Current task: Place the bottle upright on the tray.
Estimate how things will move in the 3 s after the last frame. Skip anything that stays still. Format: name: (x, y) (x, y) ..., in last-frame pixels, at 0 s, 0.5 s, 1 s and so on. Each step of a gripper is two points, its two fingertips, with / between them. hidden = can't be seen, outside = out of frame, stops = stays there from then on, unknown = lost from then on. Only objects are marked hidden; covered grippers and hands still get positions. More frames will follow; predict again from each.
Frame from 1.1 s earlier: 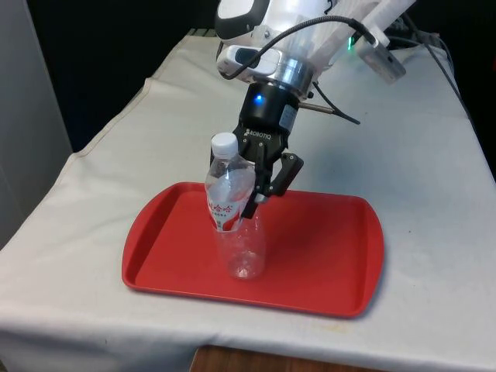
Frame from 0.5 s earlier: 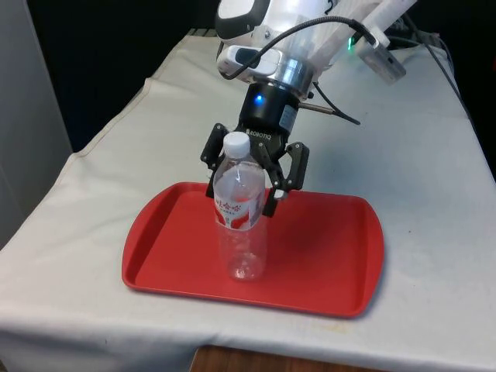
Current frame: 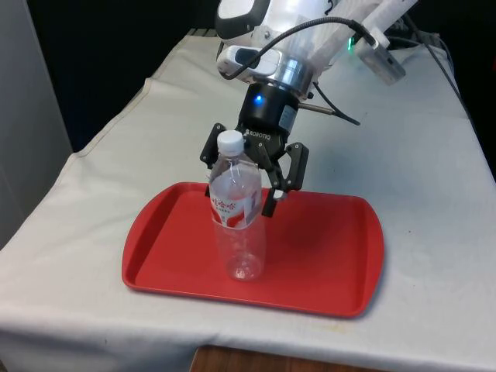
black robot gripper: (210, 195)/(267, 214) (205, 183)/(263, 202) (209, 163)/(268, 181) (213, 143)/(273, 160) (219, 122)/(281, 137) (226, 100)/(289, 112) (230, 84)/(294, 94)

